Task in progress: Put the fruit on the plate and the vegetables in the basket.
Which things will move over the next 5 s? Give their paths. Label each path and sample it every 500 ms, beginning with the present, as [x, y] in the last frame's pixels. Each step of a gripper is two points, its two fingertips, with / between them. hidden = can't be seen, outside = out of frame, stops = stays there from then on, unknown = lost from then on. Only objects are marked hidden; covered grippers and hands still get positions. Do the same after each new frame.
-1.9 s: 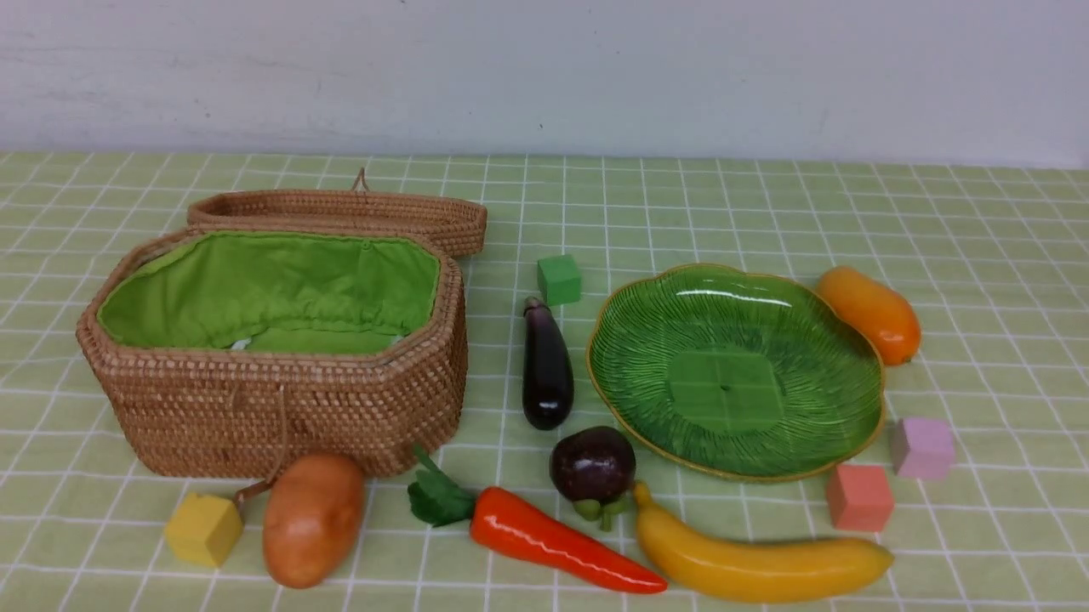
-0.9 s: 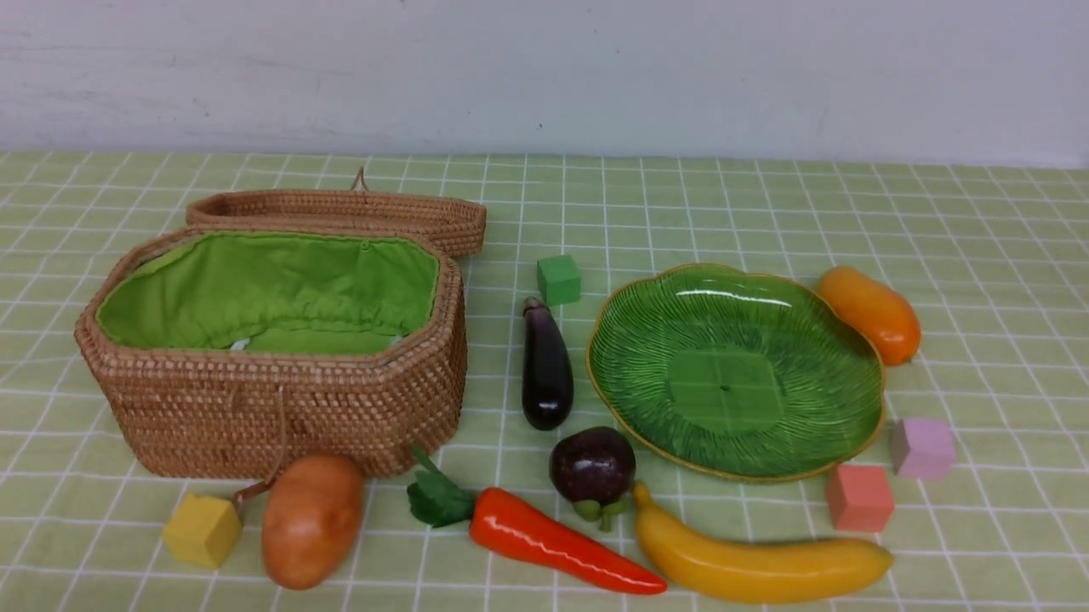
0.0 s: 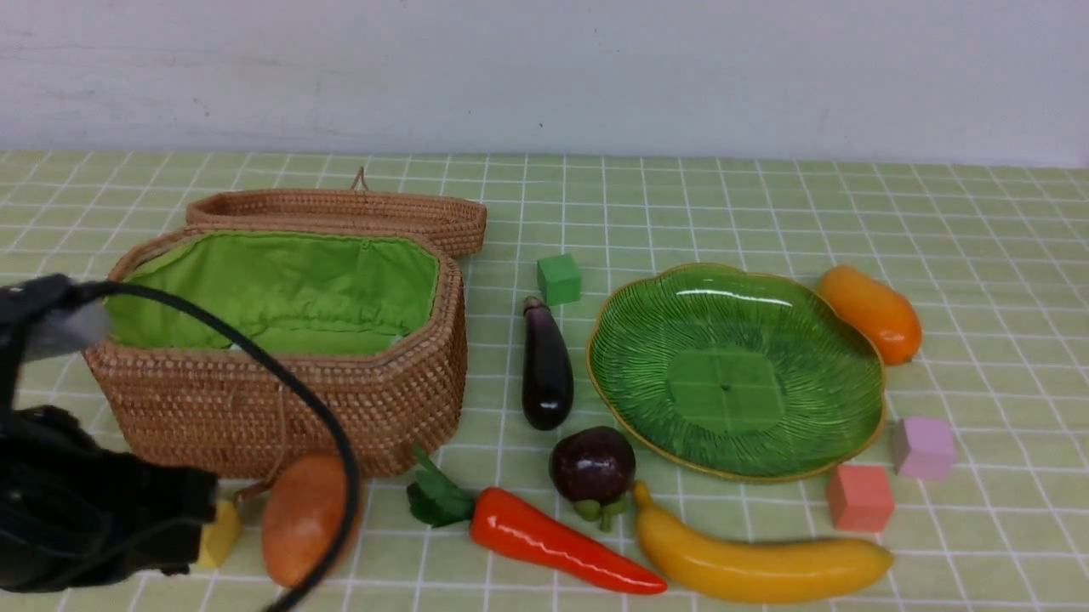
brown potato: [313, 518] [313, 518] [313, 518] [312, 520] [308, 525] [267, 523] [249, 383] [232, 282] [216, 343] [225, 336] hidden
robot's left gripper: [183, 543]/[183, 543] [247, 510]/[293, 514] [244, 495]/[339, 498] [275, 508]/[362, 516] [275, 537]/[356, 546] [211, 565]/[304, 573] [159, 237]/[253, 265] [223, 261]/[291, 294] [186, 249]/[279, 274] [445, 453]/[445, 453] [548, 486]/[547, 584]

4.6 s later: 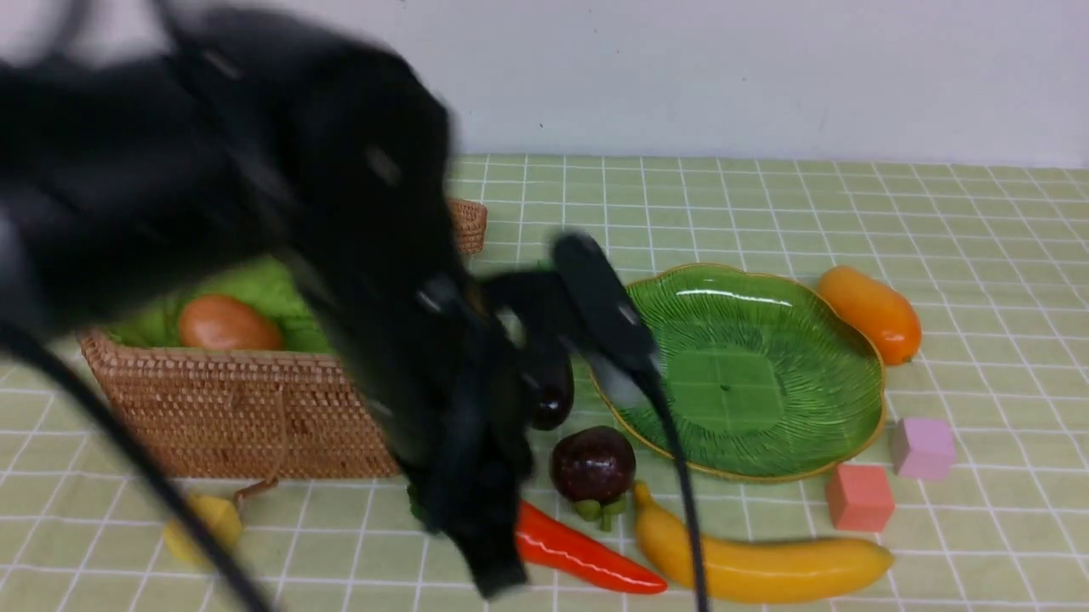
orange carrot with green leaves: [533, 532] [533, 532] [528, 538] [516, 553] [504, 546] [362, 327] [277, 298] [306, 359] stops
robot's left gripper: [485, 506]/[486, 509] [552, 484]/[548, 583] [549, 507]/[536, 582] [537, 538]/[527, 592] [520, 530]/[509, 585] [389, 300]/[421, 353] [305, 261]/[319, 307] [258, 212]/[306, 290] [231, 260]/[231, 260] [224, 363]/[224, 363] [185, 444]/[185, 444]

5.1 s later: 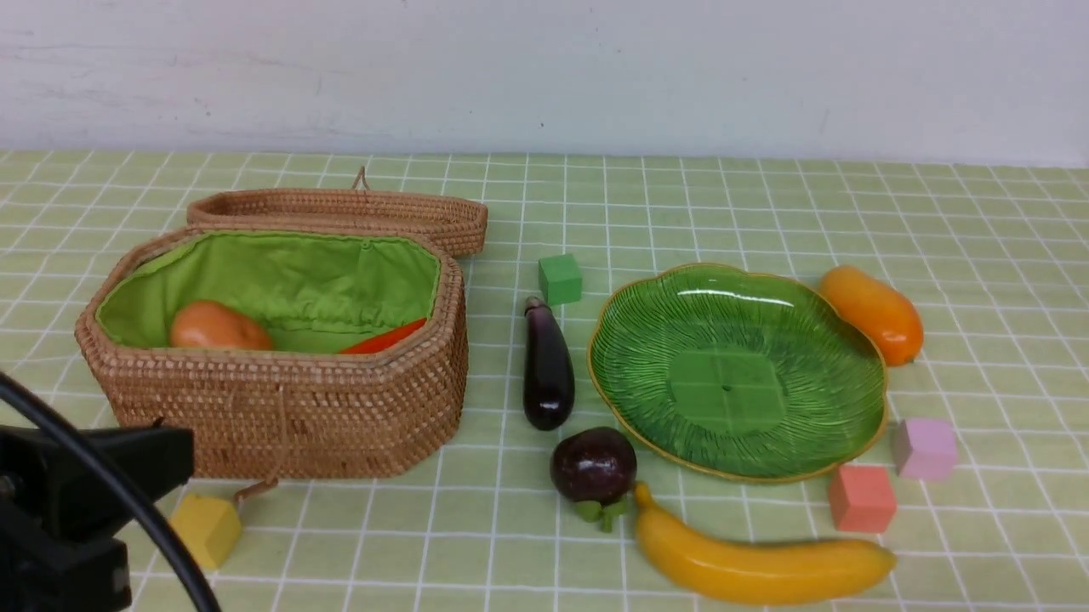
yellow banana: [755, 561] [755, 561] [755, 561] [755, 557] [754, 553] [779, 548] [761, 447] [713, 320] [704, 349] [695, 377] [689, 394]
robot's left gripper: [183, 454]/[183, 454] [185, 455]/[185, 455] [187, 477]/[187, 478] [187, 477]/[187, 478] [187, 477]/[188, 478] [187, 481]/[190, 482] [186, 477]/[191, 479] [185, 477]/[190, 478] [186, 477]/[191, 479] [184, 462]/[190, 464] [180, 460]/[186, 462]
robot's right gripper: outside [989, 566]/[994, 564] [799, 604]/[810, 546] [752, 597]/[753, 523] [761, 610]/[759, 544] outside/[761, 570] [725, 442]/[744, 402] [675, 333]/[707, 321] [725, 297]/[787, 274] [872, 285]/[941, 280] [851, 294]/[918, 288]

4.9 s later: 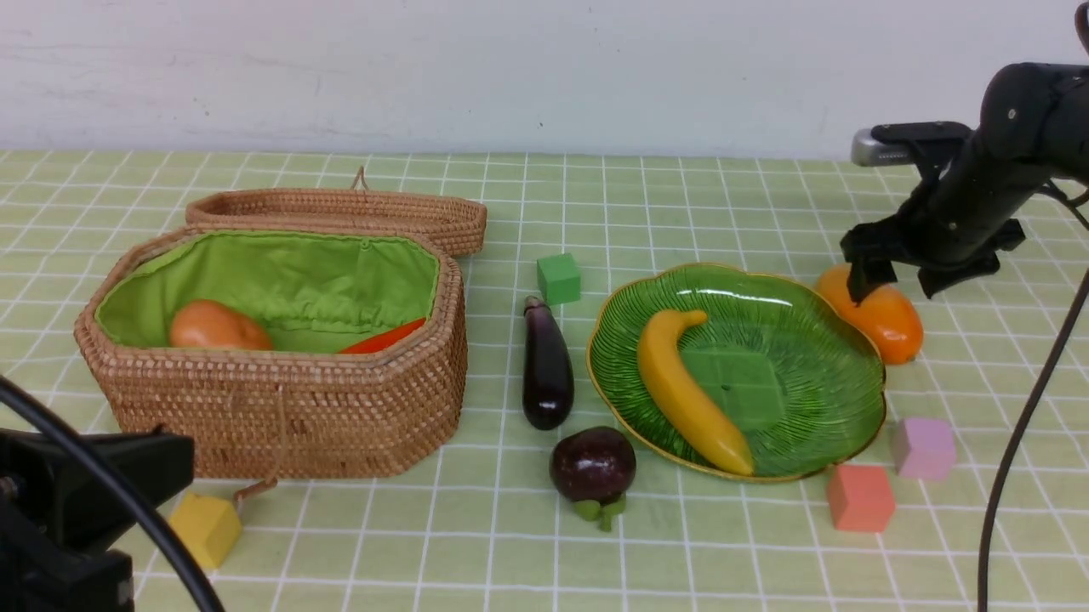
orange mango: [869, 315] [885, 312] [895, 309] [908, 312] [910, 312] [915, 311] [900, 221] [819, 276] [773, 305] [740, 316] [718, 323]
robot's right gripper: [854, 294]/[921, 289] [857, 300]/[922, 291] [866, 298]/[934, 290] [862, 283]/[929, 277] [861, 308]/[926, 300] [862, 308]/[925, 301] [869, 198]/[938, 201] [747, 264]/[810, 267] [731, 282]/[808, 288] [743, 269]/[805, 277] [820, 199]/[821, 199]

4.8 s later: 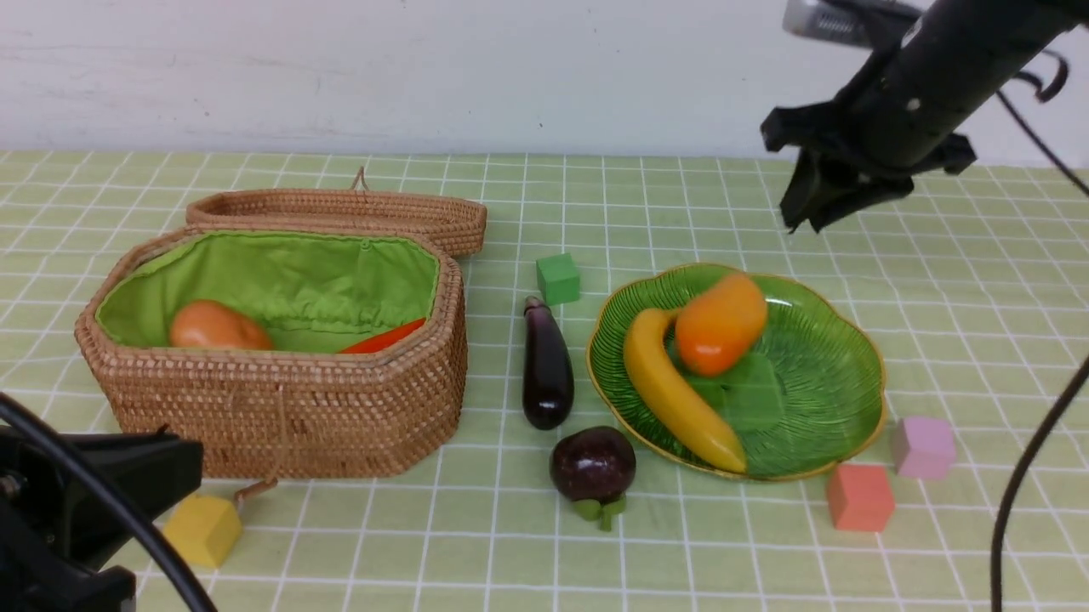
dark purple mangosteen: [594, 471] [594, 471] [594, 471] [594, 471] [594, 471] [594, 471] [588, 479] [581, 487] [573, 495] [697, 373] [829, 299]
robot's right gripper: [784, 216]/[810, 219] [797, 225]/[822, 226] [747, 231]/[833, 231] [721, 252]/[785, 251] [565, 471]/[632, 435] [541, 482]/[623, 443] [543, 484]/[618, 446] [537, 504]/[612, 467] [530, 511]/[602, 477] [530, 410]/[606, 373] [784, 306]/[866, 300]

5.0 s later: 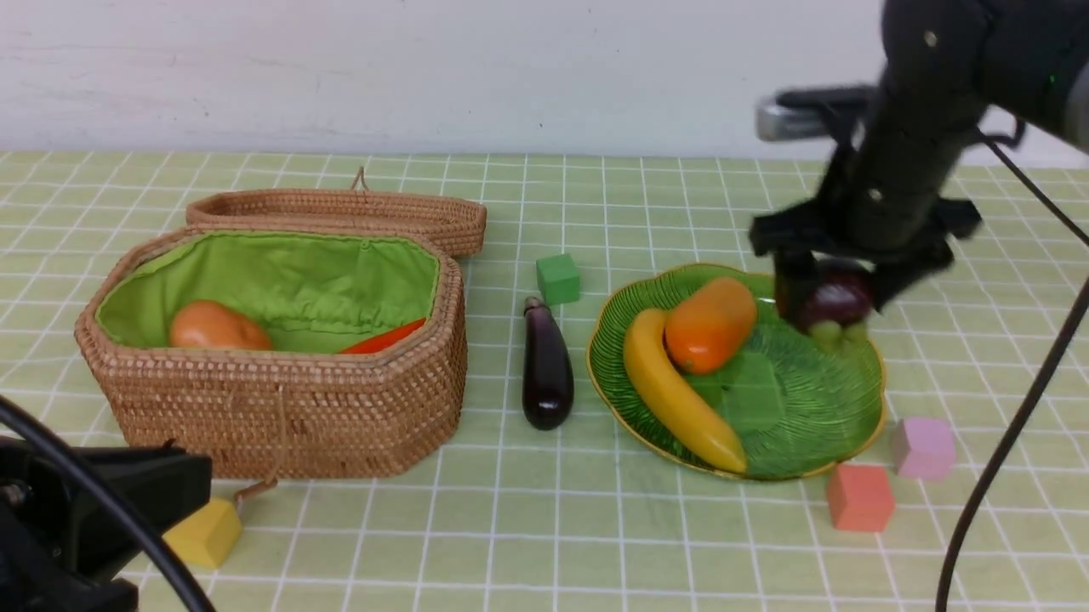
dark purple mangosteen: [829, 299] [818, 352] [791, 382] stops
purple eggplant: [546, 365] [546, 365] [546, 365] [546, 365] [546, 365] [546, 365] [550, 368] [551, 372] [556, 357] [565, 305] [458, 245]
robot's right gripper: [784, 306]/[866, 300] [777, 342]/[865, 341] [722, 287]/[779, 291] [508, 341]/[569, 327] [504, 336]/[564, 315] [511, 355]/[568, 335] [521, 357]/[559, 344] [519, 359]/[557, 346] [518, 346]/[558, 334] [540, 310]/[584, 297] [365, 206]/[406, 186]

